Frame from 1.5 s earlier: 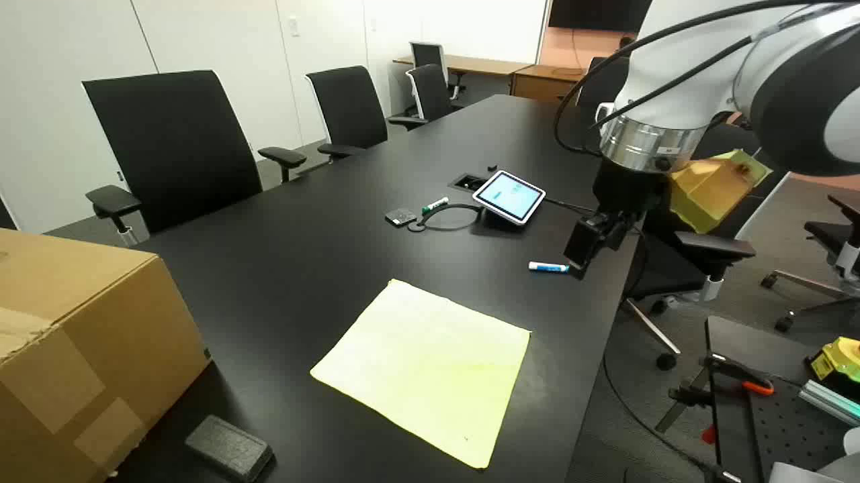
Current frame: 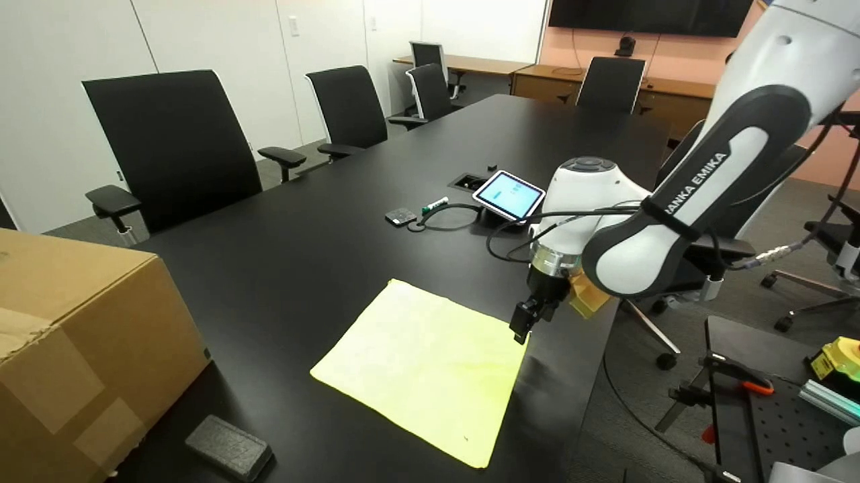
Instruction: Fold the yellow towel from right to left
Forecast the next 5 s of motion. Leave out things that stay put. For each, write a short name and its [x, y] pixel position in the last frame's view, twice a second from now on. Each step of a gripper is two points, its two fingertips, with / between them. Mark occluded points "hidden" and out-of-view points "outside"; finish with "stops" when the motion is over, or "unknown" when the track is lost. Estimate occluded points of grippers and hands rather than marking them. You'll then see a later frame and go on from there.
yellow towel: [430, 366] [430, 366] [430, 366] [431, 366] [442, 369] [452, 375] [451, 376] [447, 376] [442, 378] [442, 391] [441, 402]
gripper: [544, 320]/[520, 341] [527, 323]/[501, 342] [524, 322]/[499, 340] [524, 325]/[502, 341] [532, 338]/[515, 351] [535, 356]/[530, 360] [533, 361]/[530, 364] [517, 344]/[514, 346] [489, 346]/[486, 349] [483, 378]/[482, 383] [470, 406]/[469, 413]

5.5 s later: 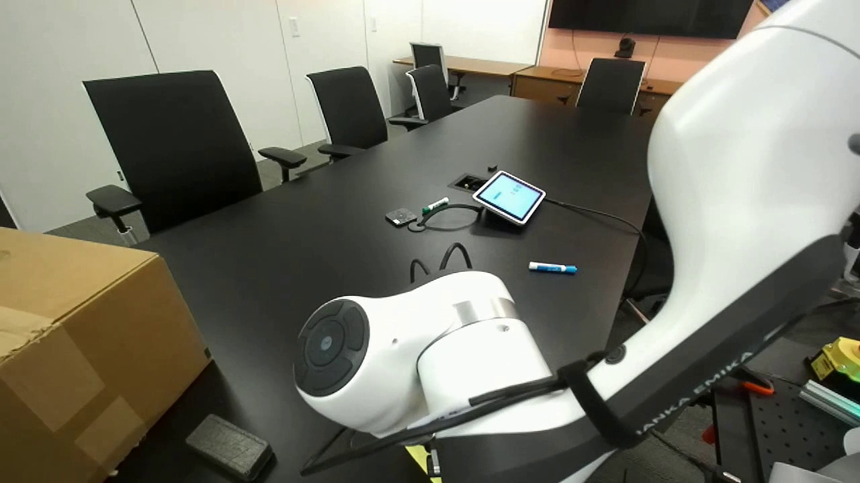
gripper: [452, 420]/[453, 431] [433, 400]/[436, 447] [430, 346]/[426, 401] [426, 307]/[404, 349] [425, 316]/[399, 352] [423, 326]/[398, 363] [418, 328]/[392, 365] [412, 325]/[385, 359] stops

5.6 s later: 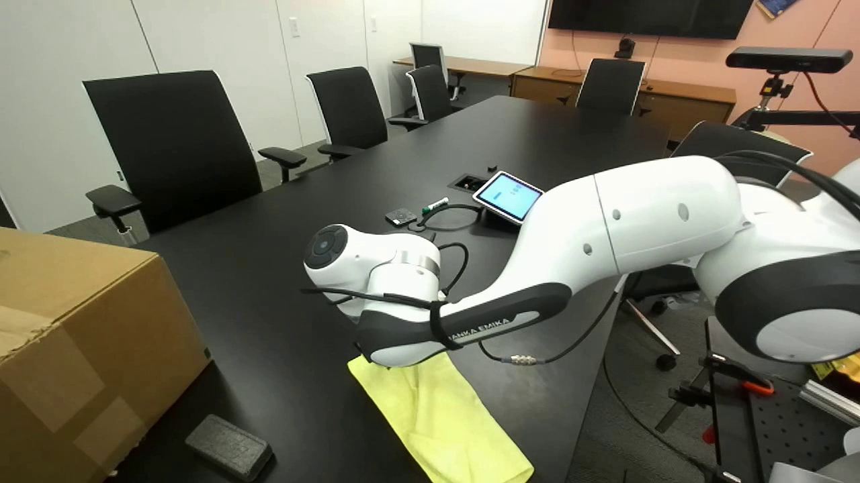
yellow towel: [441, 413] [441, 413] [441, 413] [442, 413] [445, 413] [446, 412] [445, 410] [447, 409] [454, 407] [468, 409] [478, 413]
gripper: [415, 321]/[387, 352] [414, 321]/[385, 351] [412, 323]/[384, 354] [410, 333]/[382, 366] [423, 336]/[395, 369] [436, 328]/[408, 358] [444, 323]/[416, 354] [455, 329]/[427, 359] [473, 330]/[444, 356] [504, 338]/[472, 361] [532, 352]/[498, 376]

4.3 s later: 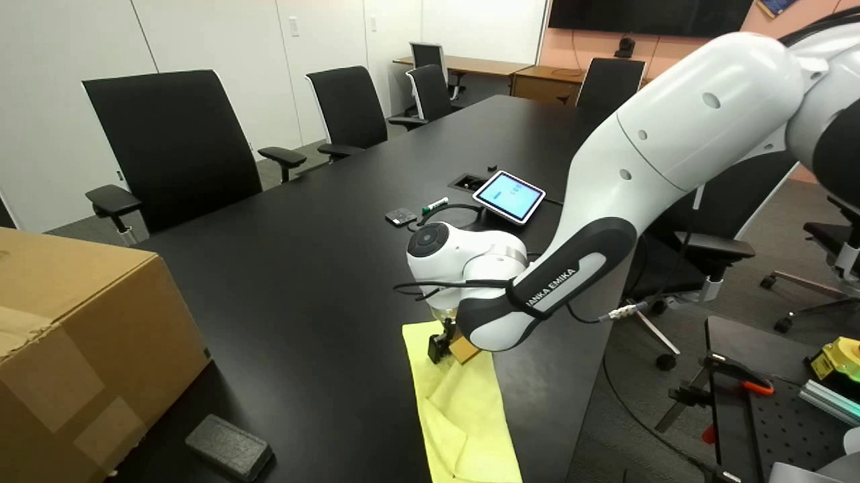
yellow towel: [461, 407] [476, 411] stops
gripper: [486, 333]/[455, 357] [523, 347]/[489, 371] [535, 347]/[500, 371] [515, 329]/[479, 346] [511, 320]/[475, 333] [513, 319]/[478, 330] [514, 319]/[480, 329] [515, 319]/[481, 330] [519, 322]/[485, 333] [517, 324]/[487, 335] [506, 330]/[494, 334]

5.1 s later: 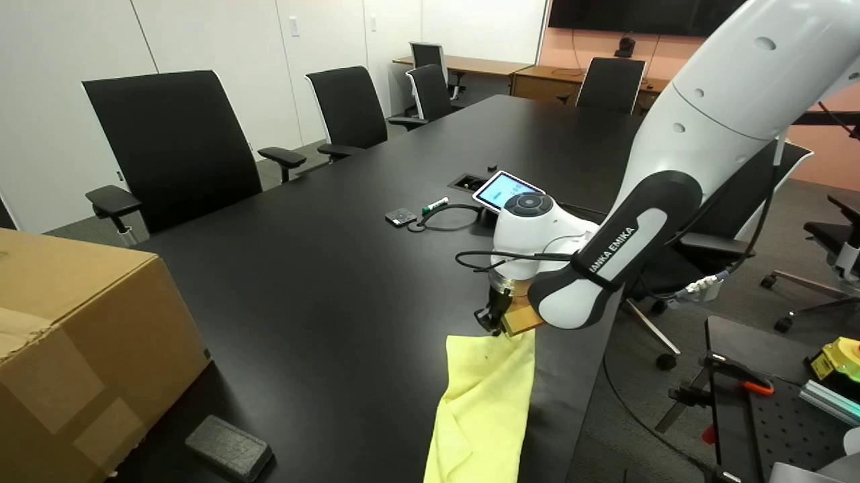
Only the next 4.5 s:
gripper: [502, 331]/[497, 334] [506, 333]/[501, 335] [504, 326]/[500, 327] [489, 311]/[486, 313] [454, 286]/[450, 288] [438, 287]/[434, 290] [459, 283]/[434, 294] [506, 276]/[470, 295] [572, 259]/[537, 286] [629, 223]/[598, 254]

